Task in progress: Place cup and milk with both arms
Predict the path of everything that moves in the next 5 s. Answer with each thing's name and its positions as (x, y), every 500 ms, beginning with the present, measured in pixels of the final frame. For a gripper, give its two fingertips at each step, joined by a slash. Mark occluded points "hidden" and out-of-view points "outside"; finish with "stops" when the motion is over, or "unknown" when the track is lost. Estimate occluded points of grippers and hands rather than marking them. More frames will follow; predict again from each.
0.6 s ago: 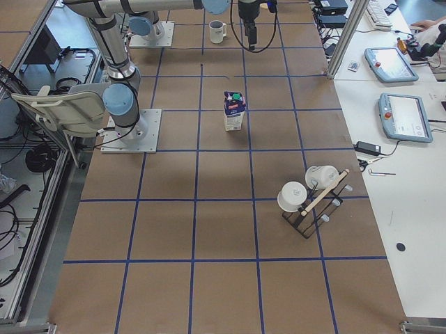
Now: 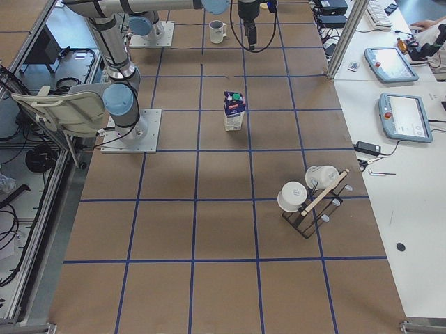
white mug: (217, 32) (217, 32) (217, 32) (217, 32) (217, 32) (217, 32) hidden hidden hidden hidden (228, 58)
right gripper: (252, 51)/(251, 47) (252, 51)/(251, 48) (252, 52)/(251, 48) (252, 52)/(251, 49) (252, 53)/(251, 49) (251, 65)/(250, 61) (247, 79)/(246, 74) (241, 90)/(240, 84) (234, 100)/(233, 95) (236, 99)/(235, 94) (240, 96)/(239, 91)
left gripper: outside outside outside outside outside outside outside outside (218, 30)/(222, 30) (225, 40)/(229, 40) (231, 51)/(235, 51)

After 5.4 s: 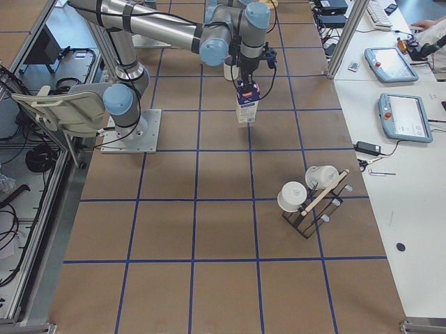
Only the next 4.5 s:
blue and white milk carton: (247, 102) (246, 87) (244, 72) (242, 70) (240, 71) (238, 72) stops
right gripper: (247, 88)/(247, 83) (247, 72)/(246, 68) (247, 56)/(246, 53) (243, 55)/(242, 52) (240, 56)/(239, 53) (238, 58)/(237, 54) (237, 59)/(236, 55) (237, 60)/(236, 55) (244, 58)/(243, 53) (251, 56)/(249, 52)

